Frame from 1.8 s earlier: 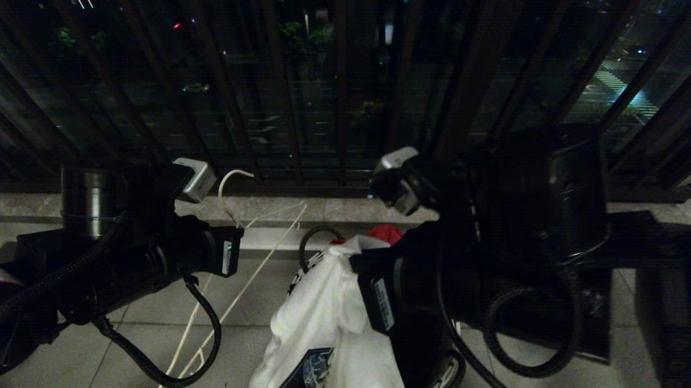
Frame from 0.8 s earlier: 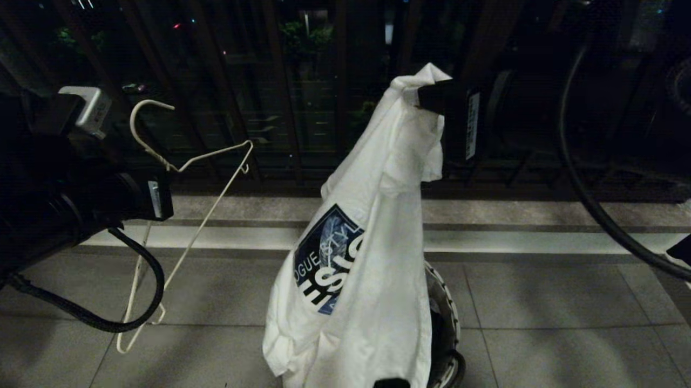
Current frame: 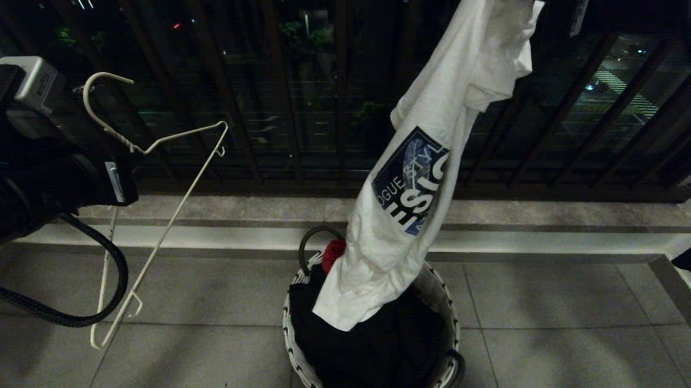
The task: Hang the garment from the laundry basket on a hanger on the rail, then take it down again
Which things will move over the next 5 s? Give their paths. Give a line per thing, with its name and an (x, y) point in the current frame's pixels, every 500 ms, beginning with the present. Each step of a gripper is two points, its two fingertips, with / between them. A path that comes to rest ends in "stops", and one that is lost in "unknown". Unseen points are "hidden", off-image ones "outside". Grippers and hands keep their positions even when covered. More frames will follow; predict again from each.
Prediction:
white printed T-shirt: (426, 156) (409, 198) (383, 244) (373, 233) (370, 256) (367, 279) (366, 293) stops
white wire hanger: (149, 199) (149, 200) (154, 204) (159, 208) (158, 207) (158, 206) (158, 206) (160, 208) (161, 211) (167, 223) (186, 263)
robot's left gripper: (143, 154)/(146, 154) (142, 154)/(144, 154) (149, 159)/(151, 160) (153, 163)/(156, 163) (151, 161)/(153, 161) (150, 160)/(153, 160) (154, 163)/(156, 163) (155, 164)/(158, 164) (156, 165)/(158, 165) (161, 173)/(164, 173) (207, 218)/(209, 218)
robot's right gripper: outside (455, 85)/(456, 85) (404, 174)/(405, 173) (348, 169)/(350, 168) (362, 183)/(363, 182) (353, 281)/(354, 280) (366, 251)/(366, 250) (361, 258)/(376, 239) (362, 236)/(392, 203) (400, 224)/(422, 206) (456, 272)/(457, 271)

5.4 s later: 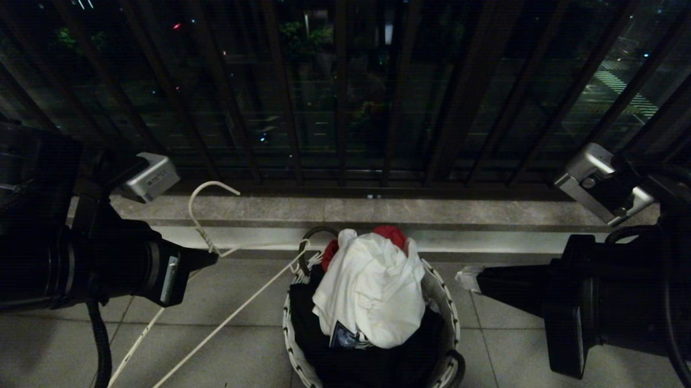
white printed T-shirt: (369, 291) (369, 291) (368, 300) (366, 310) (365, 318) (364, 324) (363, 329) (362, 336) (362, 348) (362, 356) (362, 364)
white wire hanger: (201, 295) (195, 292) (194, 292) (193, 292) (193, 294) (193, 297) (194, 303) (194, 307) (194, 308) (192, 314) (190, 319)
robot's left gripper: (217, 254)/(219, 255) (213, 250)/(216, 251) (213, 248)/(215, 249) (211, 248)/(213, 249) (207, 250)/(209, 251) (209, 261)/(211, 262) (210, 267)/(212, 268) (211, 266)/(213, 268) (211, 266)/(213, 268) (211, 268)/(213, 269) (208, 277)/(210, 278)
robot's right gripper: (463, 285)/(463, 284) (472, 283)/(472, 282) (477, 284)/(478, 283) (502, 290)/(503, 289) (607, 352)/(607, 350) (636, 385)/(636, 383) (630, 378)/(630, 376) (628, 378)/(628, 376) outside outside outside

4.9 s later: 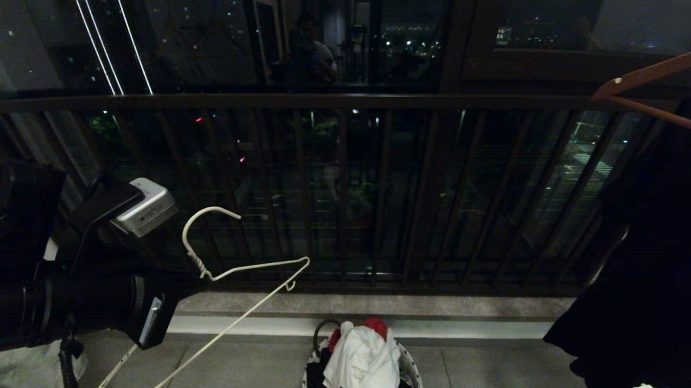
white printed T-shirt: (362, 362) (362, 369) (362, 373) (362, 377) stops
white wire hanger: (190, 319) (190, 319) (186, 318) (181, 316) (182, 319) (177, 320) (143, 298) (107, 252) (115, 222) (97, 220) (79, 207)
robot's left gripper: (209, 277)/(211, 278) (208, 277)/(210, 278) (204, 276)/(206, 278) (200, 273)/(202, 275) (199, 275)/(201, 276) (196, 278)/(198, 280) (136, 253)/(138, 255) (102, 192)/(105, 194) (117, 156)/(120, 157) (87, 166)/(90, 167) (54, 152)/(57, 153)
robot's right gripper: outside outside (642, 387)/(642, 386) (628, 337)/(628, 335) (592, 290)/(593, 289) (583, 295)/(583, 294) (592, 272)/(592, 271) (587, 261)/(587, 259) (582, 257)/(582, 255) (567, 259)/(567, 257) (565, 259)/(565, 258)

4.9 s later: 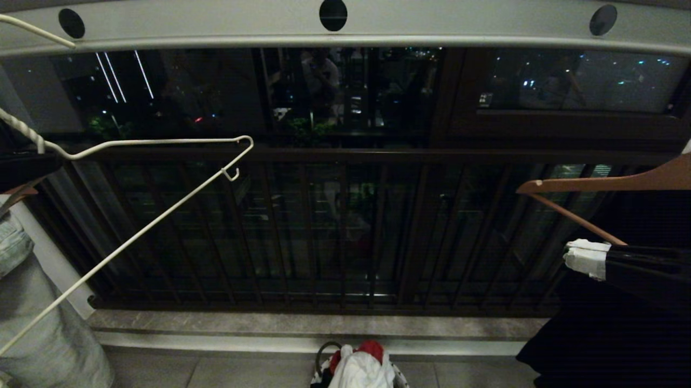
white wire hanger: (78, 210) (82, 200) (89, 190) (107, 206) (100, 224) (127, 226) (146, 224) (178, 216) (174, 199) (162, 203) (154, 202)
robot's left gripper: (59, 154)/(63, 155) (45, 137)/(49, 138) (76, 136)/(79, 137) (106, 153)/(109, 154) (77, 147)/(120, 159) outside/(51, 128) outside outside outside outside outside
robot's right gripper: (565, 259)/(565, 258) (565, 259)/(566, 258) (566, 259)/(567, 258) (570, 258)/(570, 256) (572, 258)/(572, 256) (571, 259)/(571, 258) (596, 264)/(597, 263) outside outside stops

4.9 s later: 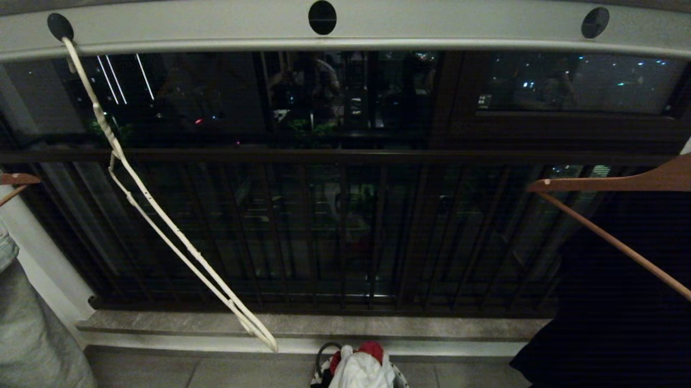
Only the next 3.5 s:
white wire hanger: (160, 199) (142, 208) (160, 226) (153, 230) (130, 237) (121, 237) (120, 228) (119, 219)

